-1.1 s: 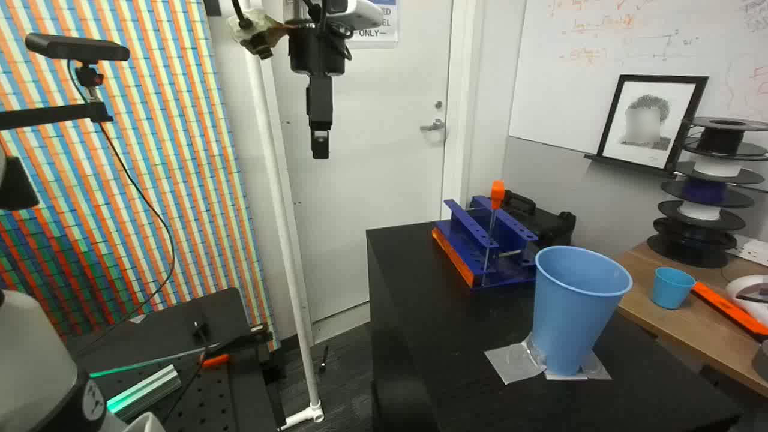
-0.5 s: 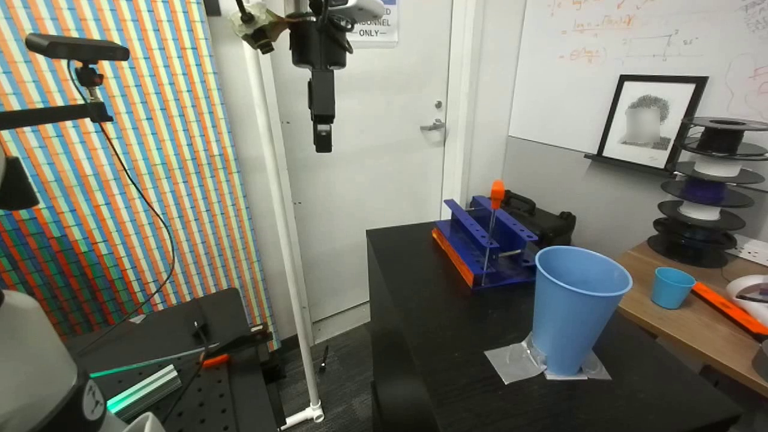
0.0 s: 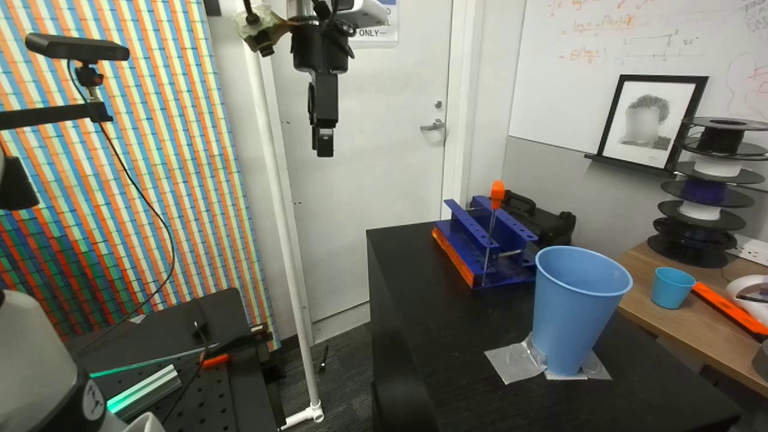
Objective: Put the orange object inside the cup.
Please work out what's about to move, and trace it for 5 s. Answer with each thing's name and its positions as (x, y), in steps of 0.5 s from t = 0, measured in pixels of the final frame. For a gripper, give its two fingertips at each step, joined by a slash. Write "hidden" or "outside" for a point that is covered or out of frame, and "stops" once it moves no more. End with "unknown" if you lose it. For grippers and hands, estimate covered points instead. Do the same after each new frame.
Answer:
orange T-handle hex key: (493, 221) (493, 221) (493, 221) (493, 221) (493, 221) (493, 221) (493, 205) (493, 166) (493, 127) (510, 117) (541, 146)
gripper: (327, 157)/(320, 152) (379, 149)/(345, 148) (453, 143)/(396, 145) (510, 163)/(442, 161) (536, 173)/(470, 172) (529, 197)/(479, 194) (507, 204)/(492, 203) (507, 174)/(493, 174) (503, 104)/(487, 106) (521, 86)/(502, 90) (551, 117)/(530, 120)

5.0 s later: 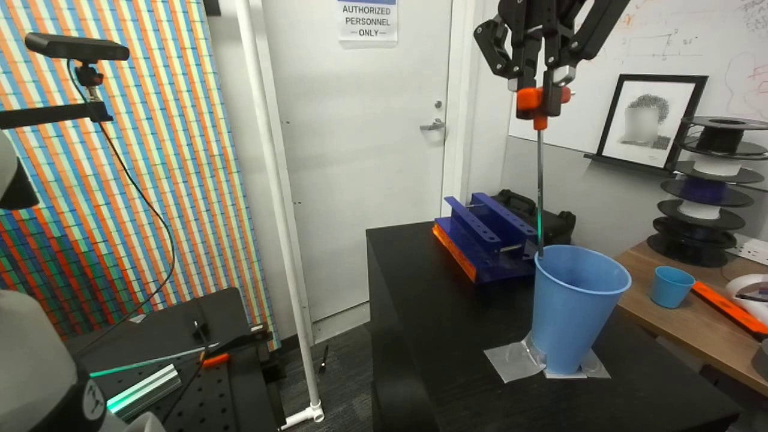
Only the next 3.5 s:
orange T-handle hex key: (541, 146) (559, 178) (577, 161) (591, 146) (571, 196) (550, 247) (551, 274) (547, 275)
gripper: (551, 117)/(530, 120) (569, 148)/(547, 150) (588, 127)/(565, 130) (605, 102)/(581, 108) (583, 157)/(562, 159) (554, 199)/(528, 197) (576, 144)/(504, 148) (485, 70)/(437, 70)

